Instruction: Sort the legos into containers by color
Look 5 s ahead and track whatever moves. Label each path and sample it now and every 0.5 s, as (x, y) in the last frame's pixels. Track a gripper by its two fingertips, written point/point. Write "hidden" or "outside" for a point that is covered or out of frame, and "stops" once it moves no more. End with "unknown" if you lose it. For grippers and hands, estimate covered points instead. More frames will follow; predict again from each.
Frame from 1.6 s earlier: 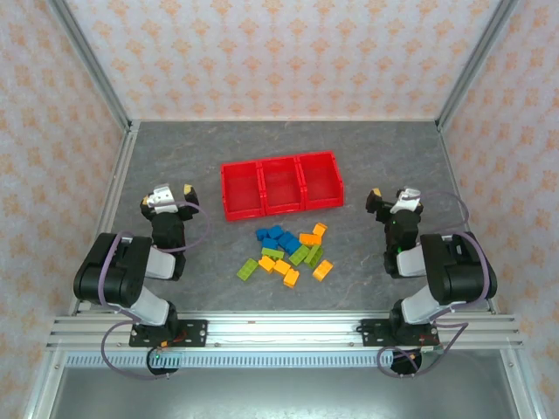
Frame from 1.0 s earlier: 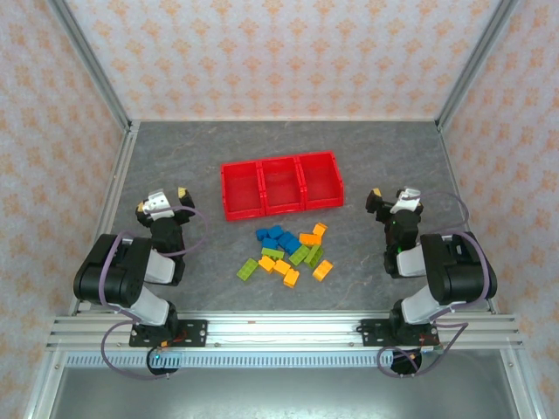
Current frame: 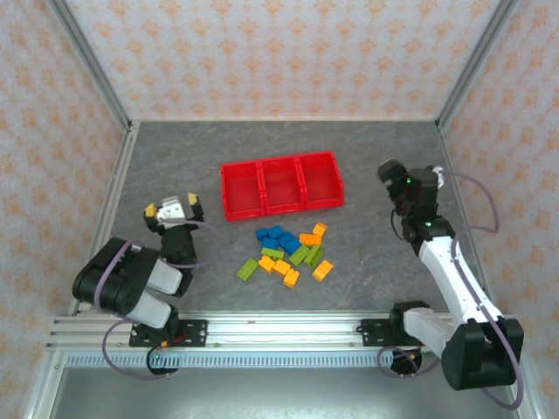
small orange brick: (320, 230) (320, 230) (320, 230) hidden hidden hidden hidden hidden (320, 180) stops
robot's left gripper: (154, 204)/(187, 195) (158, 162)/(194, 152) (172, 200)/(206, 197) (190, 209)/(221, 211) (195, 212)/(226, 215) (204, 215)/(234, 222) (210, 217)/(239, 224) (184, 212)/(216, 216) (183, 213)/(215, 216) (192, 216)/(223, 221) (202, 217)/(232, 224)
robot's right gripper: (388, 166)/(403, 190) (335, 203)/(355, 225) (310, 222)/(332, 235) (316, 225)/(333, 233) (316, 226)/(330, 232) (321, 226)/(329, 229) (314, 181)/(322, 183) (318, 173)/(326, 172) (312, 174)/(329, 172) (326, 178)/(353, 184) (316, 248)/(345, 255)

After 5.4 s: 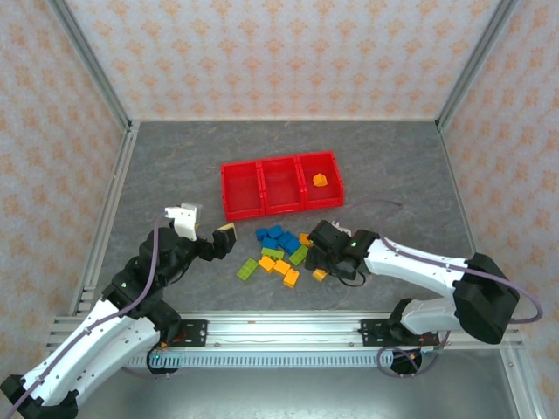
long orange brick: (322, 271) (322, 271) (327, 271) hidden hidden hidden hidden hidden (322, 190) stops
robot's left gripper: (202, 217)/(232, 225) (202, 217)/(232, 225) (200, 217)/(231, 224) (203, 218)/(233, 225) (205, 219)/(235, 226) (207, 219)/(236, 227) (213, 222)/(242, 230) stops
robot's right gripper: (313, 263)/(339, 269) (313, 266)/(337, 270) (321, 267)/(337, 269) (325, 268)/(342, 271) (330, 268)/(342, 270) (330, 254)/(338, 255) (327, 203)/(335, 204) (320, 184)/(327, 184) (306, 179)/(325, 180) (312, 177)/(335, 180) (309, 245)/(330, 250)

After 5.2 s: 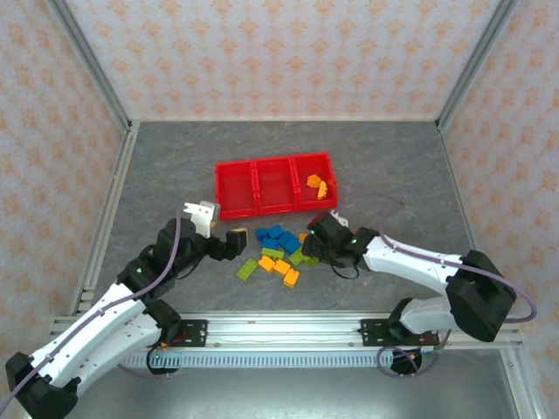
long green brick: (314, 256) (321, 261) (324, 263) (316, 246) hidden hidden (274, 189) stops
robot's right gripper: (309, 247)/(328, 253) (317, 254)/(330, 257) (317, 250)/(333, 253) (319, 251)/(327, 251) (285, 163)/(294, 163) (270, 174)/(278, 172) (261, 171)/(284, 166) (269, 174)/(301, 170) (297, 223)/(329, 227) (296, 210)/(327, 215) (315, 236)/(328, 205)

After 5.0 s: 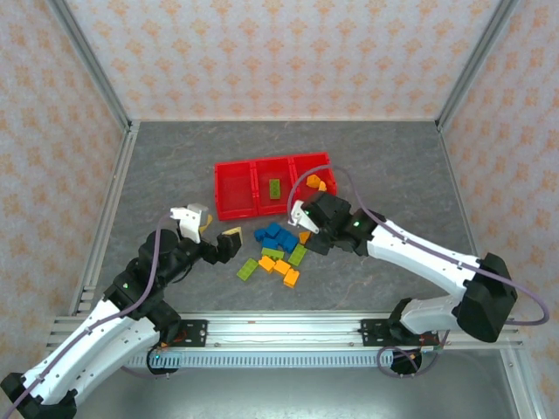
long orange brick: (310, 237) hidden hidden hidden hidden hidden hidden (312, 193) (309, 177) hidden (309, 189)
robot's right gripper: (315, 237)/(328, 205) (322, 245)/(322, 215) (312, 249)/(310, 221) (308, 244)/(307, 221) (308, 249)/(307, 230) (311, 251)/(310, 233) (311, 244)/(310, 236) (310, 211)/(312, 203) (305, 177)/(310, 172) (305, 175)/(314, 169) (305, 168)/(332, 158)

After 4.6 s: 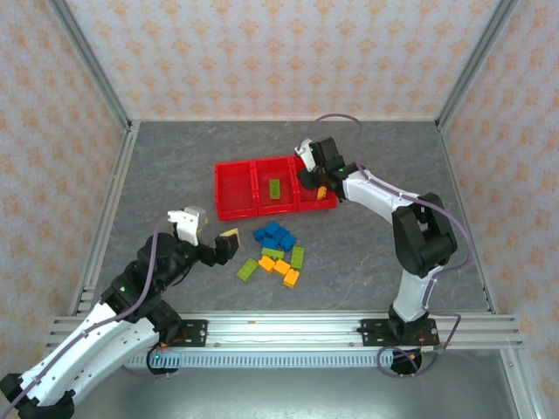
long green brick: (247, 270) (247, 270) (247, 270) (247, 270) hidden hidden hidden hidden hidden hidden (284, 185)
robot's left gripper: (207, 219)/(236, 230) (213, 221)/(242, 230) (229, 236)/(259, 239) (235, 259)/(260, 264) (233, 264)/(256, 268) (237, 267)/(253, 270) (239, 261)/(248, 262) (252, 196)/(262, 195) (280, 174)/(289, 173) (274, 175)/(287, 172) (267, 170)/(291, 166)
robot's right gripper: (303, 176)/(316, 167) (307, 165)/(338, 158) (325, 168)/(358, 168) (322, 182)/(353, 181) (325, 183)/(357, 182) (328, 186)/(361, 185) (333, 186)/(366, 186) (332, 180)/(365, 180) (339, 186)/(372, 186) stops

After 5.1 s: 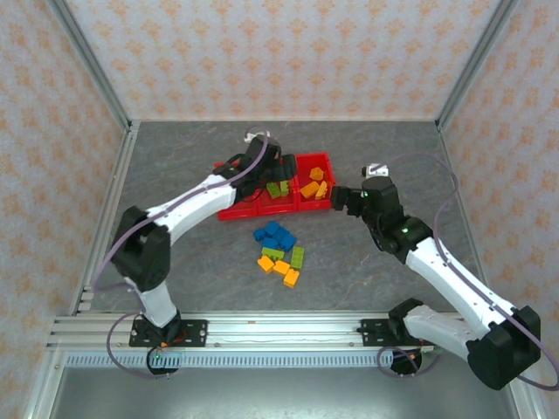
long green brick: (297, 258) (297, 258) hidden hidden hidden (305, 253) hidden (278, 184) (274, 186) (274, 187) hidden
robot's left gripper: (262, 167)/(289, 163) (283, 223)/(308, 227) (294, 249)/(315, 254) (290, 255)/(310, 260) (296, 253)/(312, 258) (301, 249)/(310, 252) (291, 201)/(300, 202) (263, 173)/(272, 173) (263, 173)/(277, 172) (253, 157)/(281, 156) (266, 199)/(295, 205)
robot's right gripper: (339, 189)/(372, 191) (362, 174)/(392, 187) (371, 170)/(400, 187) (371, 173)/(400, 189) (371, 174)/(400, 189) (372, 173)/(402, 189) (381, 167)/(410, 185) (386, 170)/(416, 187) (393, 173)/(424, 190) (389, 176)/(420, 193) (370, 179)/(400, 193)

